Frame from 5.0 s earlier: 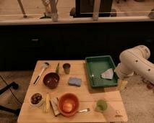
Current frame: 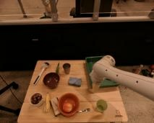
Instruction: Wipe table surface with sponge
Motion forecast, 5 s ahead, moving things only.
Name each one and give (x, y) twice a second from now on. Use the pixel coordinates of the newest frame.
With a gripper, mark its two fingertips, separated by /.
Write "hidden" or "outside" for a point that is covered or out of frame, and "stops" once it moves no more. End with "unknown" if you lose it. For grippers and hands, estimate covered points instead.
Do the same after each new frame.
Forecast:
robot's right gripper: (94, 92)/(90, 76) (92, 92)/(88, 76) (90, 92)/(87, 77) (88, 93)/(85, 77) (87, 93)/(83, 78) (85, 94)/(81, 79) (84, 94)/(80, 80) (82, 92)/(79, 77) (78, 90)/(77, 76) (77, 89)/(77, 75) (76, 88)/(77, 75)

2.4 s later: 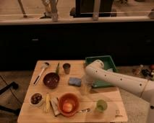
robot's right gripper: (85, 94)/(81, 79) (84, 94)/(80, 80) (83, 92)/(80, 78) (79, 90)/(77, 76) (77, 89)/(77, 76) (76, 88)/(77, 75) (76, 89)/(76, 76) (76, 89)/(76, 77) (76, 89)/(76, 78) (75, 89)/(76, 77) (76, 88)/(76, 80)

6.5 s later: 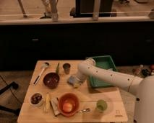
robot's right gripper: (74, 87)/(74, 84) (73, 91)/(73, 80) (71, 93)/(72, 78) (70, 91)/(72, 77) (70, 89)/(75, 75) (73, 87)/(78, 76) (74, 84)/(76, 79) (75, 82)/(76, 81) stops

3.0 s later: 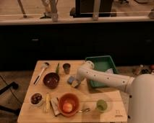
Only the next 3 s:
blue sponge: (74, 82) (74, 82) (75, 82) (74, 83) (73, 84) (73, 85) (74, 86)
robot's right gripper: (74, 84)/(76, 79) (75, 82)/(76, 81) (76, 82)/(76, 81) (75, 82)/(75, 81) (75, 82)/(75, 81) (73, 84)/(73, 83) (74, 86)/(74, 85)

